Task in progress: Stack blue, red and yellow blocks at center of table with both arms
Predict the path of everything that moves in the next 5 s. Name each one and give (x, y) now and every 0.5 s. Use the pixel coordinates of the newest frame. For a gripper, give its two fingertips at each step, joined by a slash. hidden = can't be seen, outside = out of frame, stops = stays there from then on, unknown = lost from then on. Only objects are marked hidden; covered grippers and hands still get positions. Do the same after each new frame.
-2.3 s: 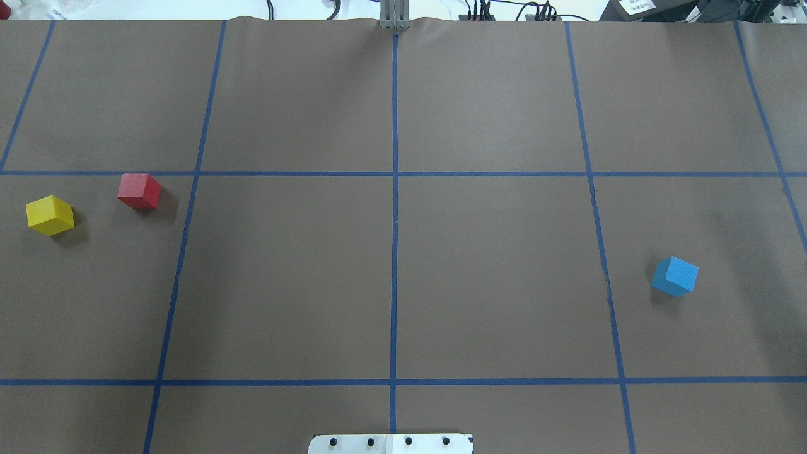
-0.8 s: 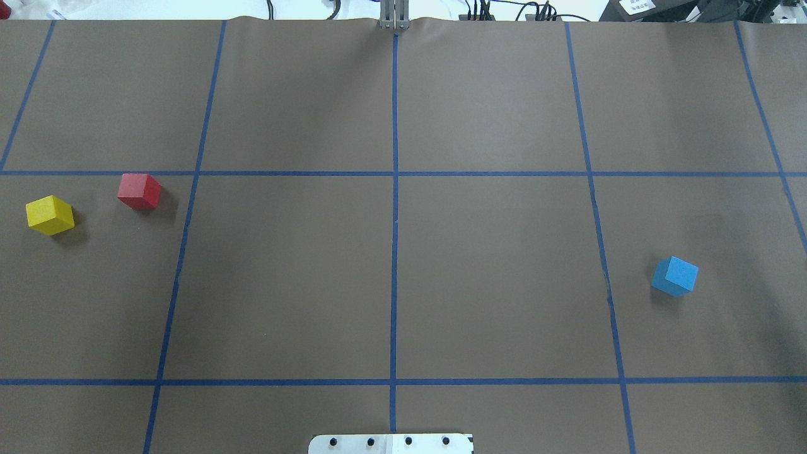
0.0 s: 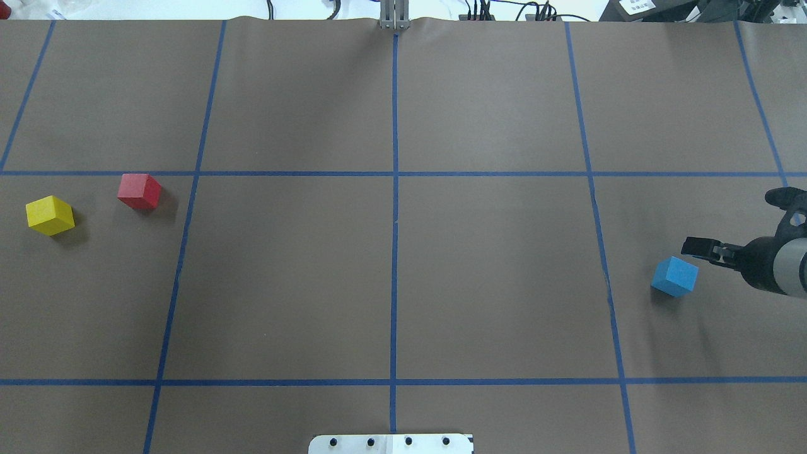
blue block: (675, 276) (675, 276) (675, 276) (677, 276) (611, 252) (515, 221) hidden hidden hidden hidden hidden
robot's right gripper: (684, 247)/(733, 262) (671, 259)/(720, 277) (658, 263)/(707, 280) (663, 269)/(695, 279) (630, 254)/(658, 255) (503, 220)/(529, 218) (400, 212)/(426, 209) (377, 220)/(403, 217) (377, 224)/(403, 221) (371, 216)/(416, 212) (435, 112)/(487, 110)

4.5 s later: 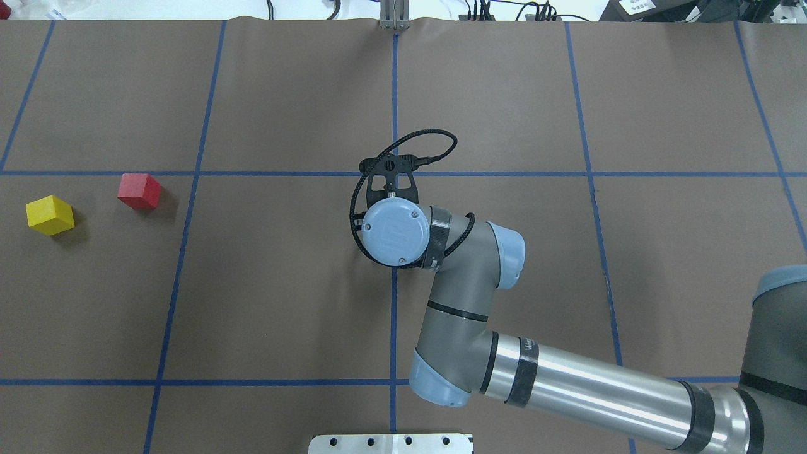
red block: (140, 192) (140, 192) (140, 192) (140, 192) (140, 192) (140, 192) (140, 192) (177, 174) (221, 160) (336, 184) (387, 197)
robot's left gripper: outside outside outside outside/(42, 145) (96, 181)/(145, 182) (120, 185)/(164, 193) (121, 188)/(162, 196) (150, 192)/(174, 198) (216, 161)/(243, 163) (322, 188)/(352, 185) (375, 200)/(403, 196)
robot's right gripper: (371, 217)/(415, 212) (433, 114)/(484, 112) (648, 45)/(702, 30) outside outside outside outside outside outside outside outside

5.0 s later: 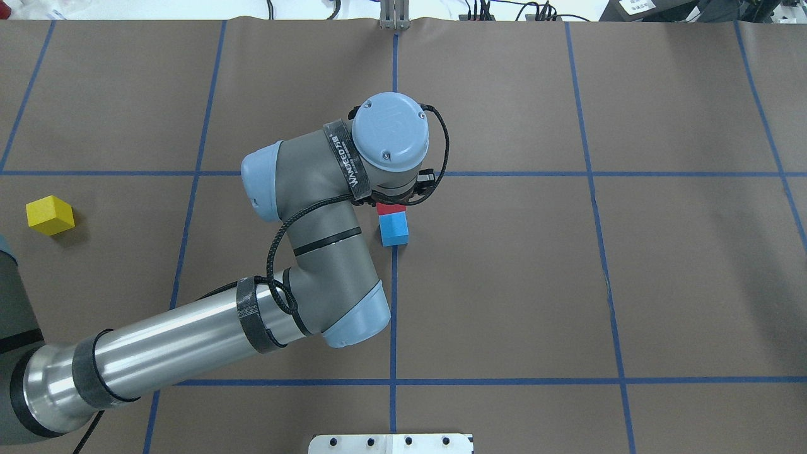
red block: (391, 198) (397, 214) (393, 221) stops
robot's left gripper: (376, 201)/(404, 197) (384, 220)/(412, 218) (380, 225)/(408, 223) (379, 226)/(407, 224) (379, 226)/(407, 224) (379, 226)/(407, 224) (377, 226)/(409, 224) (368, 219)/(417, 217) (259, 194)/(311, 203) (83, 166)/(125, 195) outside/(16, 219)

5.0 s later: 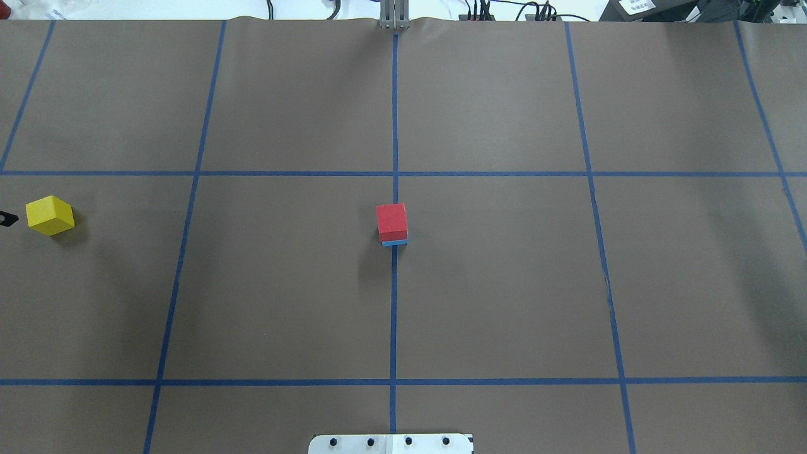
yellow block: (50, 216) (50, 216) (50, 216) (50, 216) (51, 216) (57, 219) (80, 209) (142, 163) (223, 144) (334, 169) (389, 191)
robot's left gripper: outside/(15, 220) (5, 189)/(28, 222) (31, 180)/(53, 211) (42, 191)/(61, 223) (43, 204)/(60, 237) (50, 214)/(63, 238) (70, 211)/(80, 228) (127, 163)/(144, 172) (218, 135)/(243, 137) (325, 168)/(356, 168) (378, 192)/(408, 190)

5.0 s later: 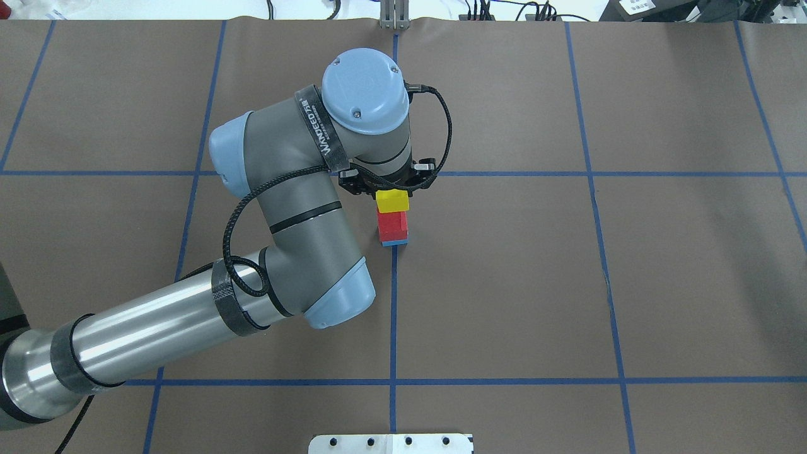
yellow block: (392, 193) (390, 203) (391, 209) stops
robot's left gripper: (378, 193)/(408, 191) (376, 205)/(406, 203) (376, 210)/(406, 207) (375, 215)/(410, 212) (372, 213)/(417, 210) (279, 179)/(341, 188) (48, 106)/(106, 132) outside outside outside outside

